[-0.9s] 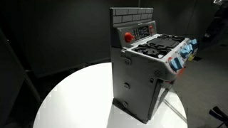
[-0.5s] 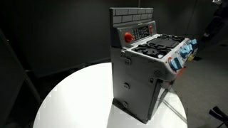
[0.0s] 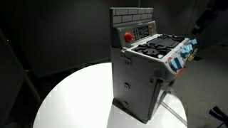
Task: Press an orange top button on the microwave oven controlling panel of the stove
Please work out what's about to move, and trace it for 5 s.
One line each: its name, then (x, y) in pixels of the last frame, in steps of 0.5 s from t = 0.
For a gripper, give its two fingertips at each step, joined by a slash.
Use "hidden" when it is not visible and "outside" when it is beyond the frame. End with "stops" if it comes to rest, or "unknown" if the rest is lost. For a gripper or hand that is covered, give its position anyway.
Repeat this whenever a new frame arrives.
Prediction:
black robot gripper: (193, 33)/(199, 32) (178, 28)/(184, 27) (165, 29)/(172, 28) (158, 29)/(166, 28) (154, 29)/(162, 28) (152, 28)/(160, 28) (153, 28)/(161, 27) (157, 27)/(165, 26) (165, 25)/(173, 24) (184, 23)/(191, 23) (206, 22)/(214, 22)

